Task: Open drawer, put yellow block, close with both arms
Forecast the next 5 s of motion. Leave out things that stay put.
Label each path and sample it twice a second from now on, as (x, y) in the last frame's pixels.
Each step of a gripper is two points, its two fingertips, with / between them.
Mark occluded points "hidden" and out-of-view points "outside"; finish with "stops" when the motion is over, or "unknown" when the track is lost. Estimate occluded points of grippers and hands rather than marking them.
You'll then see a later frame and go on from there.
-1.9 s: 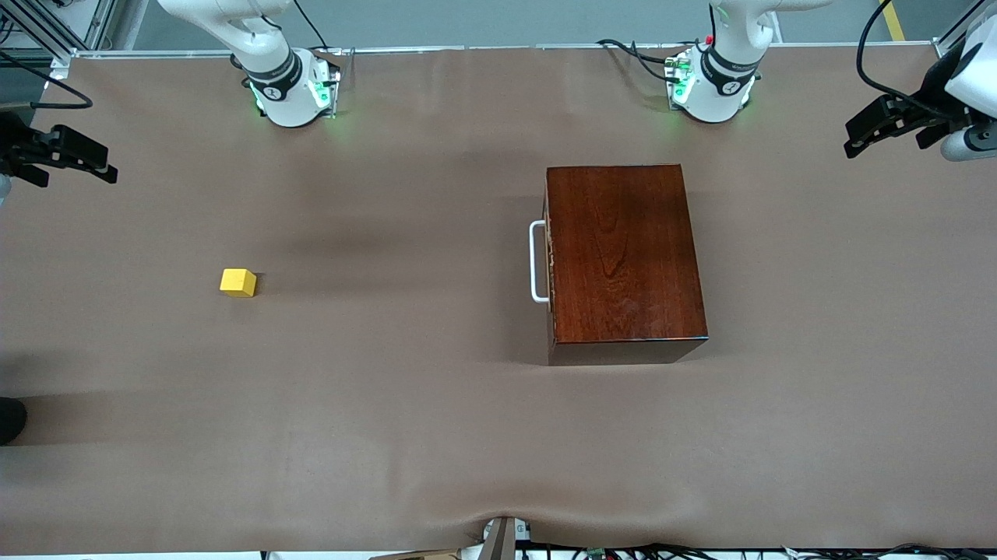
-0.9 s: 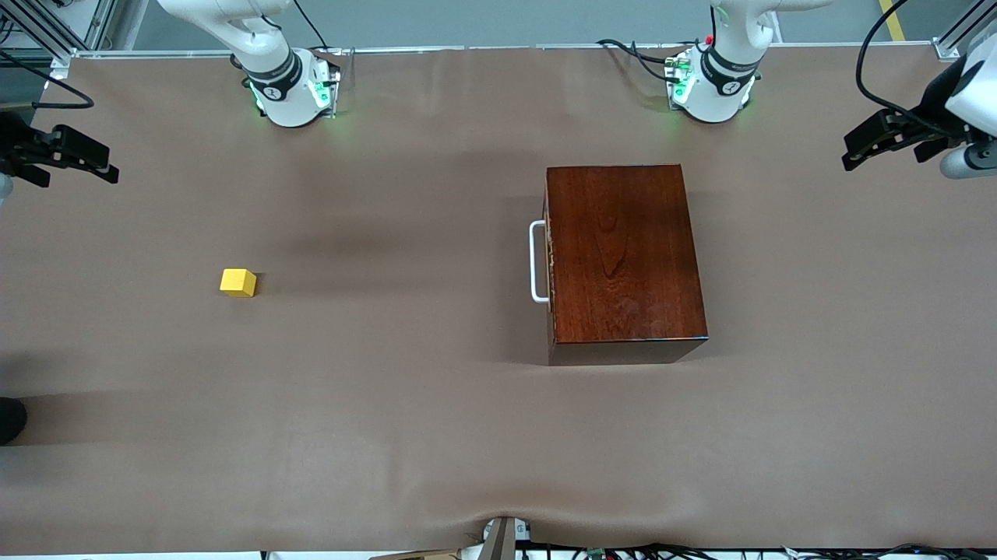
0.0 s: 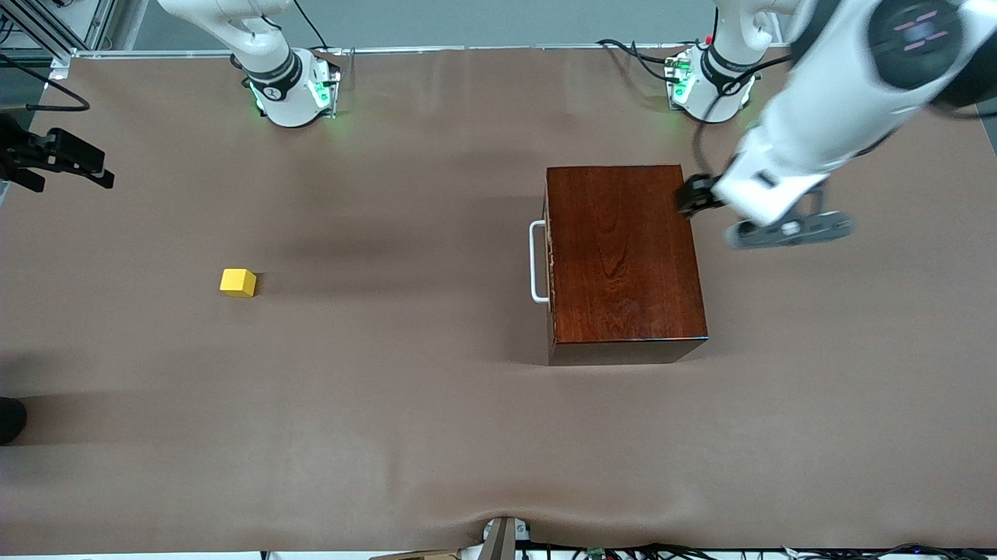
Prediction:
wooden drawer with white handle: (611, 263) (611, 263) (611, 263) (611, 263) (611, 263) (611, 263) (610, 263) (609, 263) (605, 263) (596, 263) (587, 263)
robot's left gripper: (686, 214)/(747, 209) (592, 254)/(648, 249) (518, 268)/(570, 267) (480, 264)/(527, 260) (487, 266)/(532, 259) (489, 267)/(531, 259) (491, 268)/(533, 259) (493, 267)/(535, 259) (486, 266)/(528, 259) (473, 266)/(515, 259) (466, 268)/(508, 261)

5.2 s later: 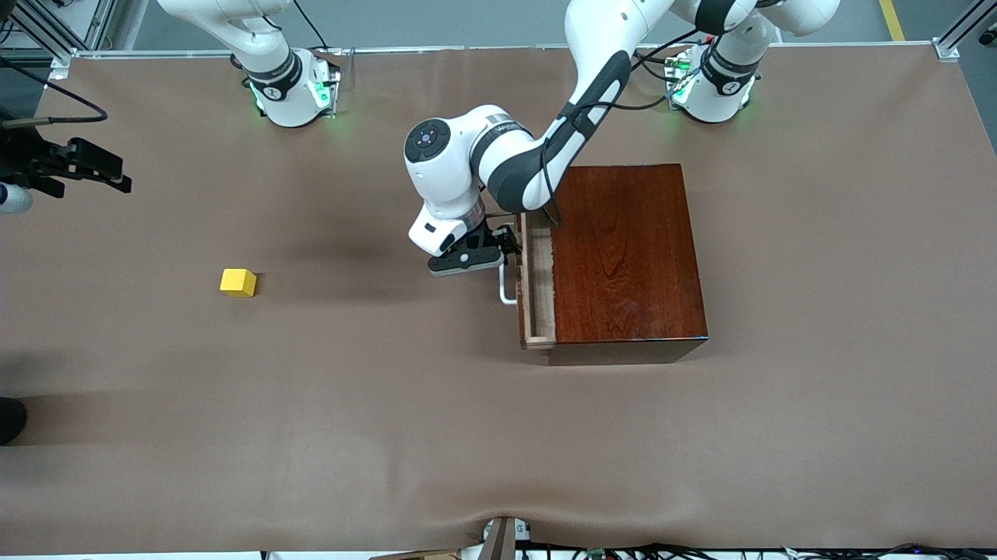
wooden drawer with white handle: (581, 263) (564, 264) (554, 264) stops
robot's left gripper: (460, 269)/(503, 262) (445, 267)/(488, 259) (432, 267)/(475, 260) (424, 264)/(468, 258) (448, 254)/(498, 243) (606, 270)/(667, 249) (759, 268)/(825, 249) (836, 230)/(901, 222) (843, 207)/(909, 201) (847, 225)/(911, 215) (848, 201)/(914, 190)
robot's right gripper: (65, 191)/(127, 187) (67, 193)/(129, 189) (68, 194)/(130, 190) (68, 194)/(130, 190) (69, 195)/(131, 191) (78, 211)/(137, 209) (96, 228)/(152, 227) (122, 251)/(174, 250) (152, 264)/(199, 264) (180, 273)/(223, 272) (194, 279)/(235, 279)

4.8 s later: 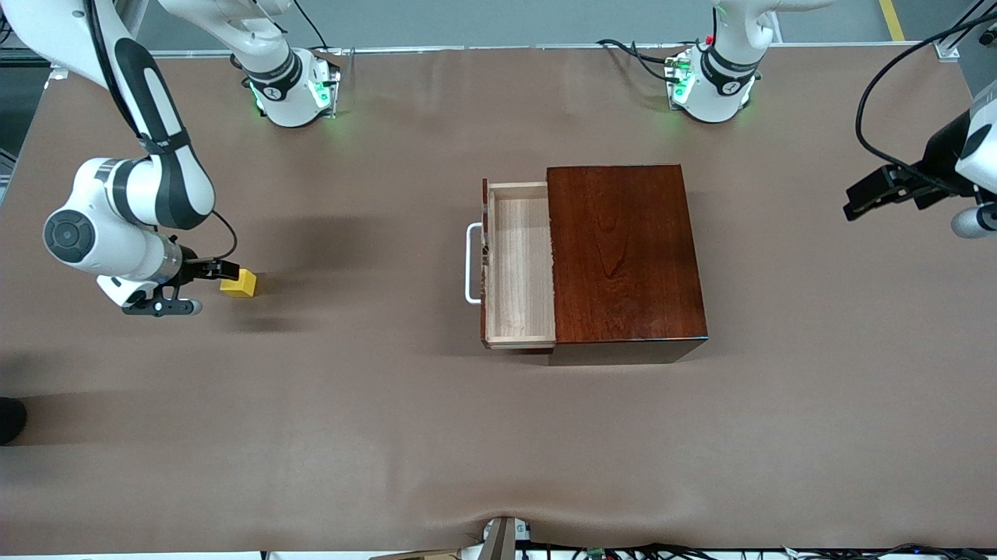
yellow block: (238, 283) (238, 283) (238, 283) (239, 281) (246, 274) (258, 264) (306, 257) (359, 247) (417, 243) (459, 243) (491, 243)
robot's left gripper: (849, 216)/(914, 205) (848, 196)/(914, 185) stops
robot's right gripper: (190, 276)/(232, 276) (199, 282)/(240, 282) (213, 284)/(246, 284) (221, 285)/(244, 284) (221, 278)/(245, 277) (238, 266)/(264, 268) (285, 255)/(310, 264) (340, 241)/(362, 257) (403, 236)/(419, 259) (447, 235)/(459, 260) (488, 233)/(496, 258)

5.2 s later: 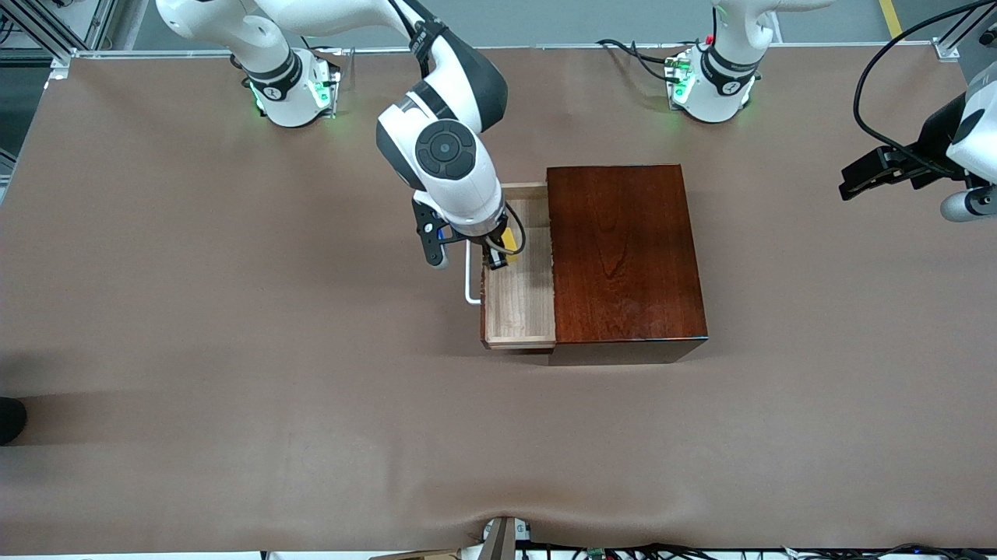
robot's left gripper: (844, 194)/(910, 184) (844, 194)/(910, 184) (845, 195)/(910, 184) (846, 195)/(912, 184) (846, 195)/(912, 184) (847, 195)/(912, 184) (847, 195)/(912, 184) (847, 195)/(912, 184) (847, 195)/(912, 184) (846, 195)/(912, 184) (742, 197)/(806, 189)
robot's right gripper: (492, 235)/(500, 260) (498, 236)/(506, 261) (504, 239)/(510, 263) (510, 238)/(517, 262) (508, 230)/(519, 271) (501, 221)/(512, 266) (455, 232)/(462, 282) (383, 223)/(397, 276) (306, 216)/(331, 268) (223, 205)/(265, 246) (144, 195)/(202, 222)

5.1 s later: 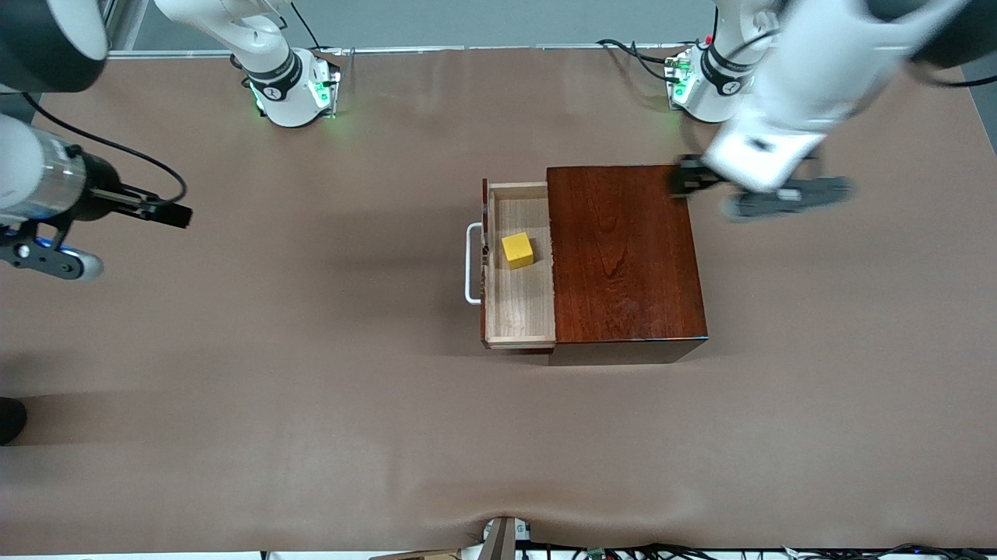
yellow block: (517, 250) (517, 250) (517, 250) (517, 250) (517, 250) (517, 250) (517, 250) (521, 250) (531, 250) (544, 250) (556, 250)
wooden drawer with white handle: (547, 264) (547, 264) (547, 264) (547, 264) (547, 264) (547, 264) (547, 264) (550, 264) (562, 264) (576, 264) (589, 263)
robot's left gripper: (681, 200)/(742, 190) (506, 212)/(561, 200) (427, 242)/(467, 219) (423, 250)/(454, 224) (433, 265)/(463, 237) (432, 265)/(462, 238) (445, 270)/(474, 239) (449, 270)/(476, 238) (463, 273)/(488, 239) (484, 276)/(508, 239) (495, 276)/(518, 239)
robot's right gripper: (126, 196)/(187, 217) (80, 186)/(145, 197) (83, 176)/(144, 180) (47, 176)/(112, 179) (19, 174)/(88, 178) (18, 177)/(86, 180) (23, 177)/(91, 180) (25, 178)/(93, 180) (28, 177)/(96, 179) (31, 176)/(99, 178) (48, 178)/(117, 177)

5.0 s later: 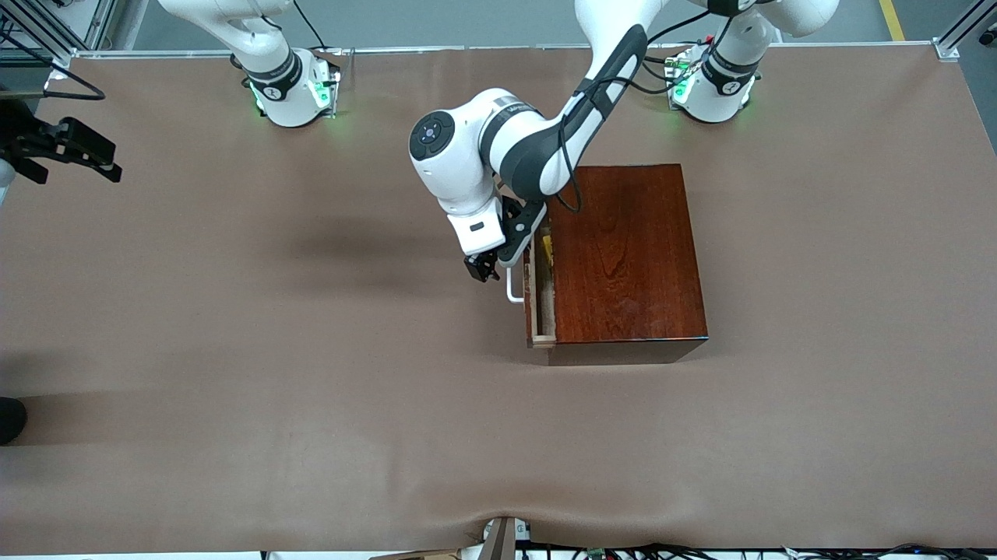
wooden drawer with white handle: (589, 263) (600, 263) (610, 263) stops
robot's left gripper: (495, 276)/(517, 239) (510, 279)/(531, 240) (522, 281)/(543, 242) (522, 283)/(544, 243) (510, 277)/(540, 239) (588, 300)/(626, 260) (697, 270)/(745, 233) (803, 245)/(858, 214) (847, 209)/(907, 189) (842, 161)/(908, 149) (845, 158)/(914, 149)
robot's right gripper: (48, 178)/(117, 176) (39, 178)/(106, 178) (30, 175)/(97, 177) (33, 176)/(99, 177) stops

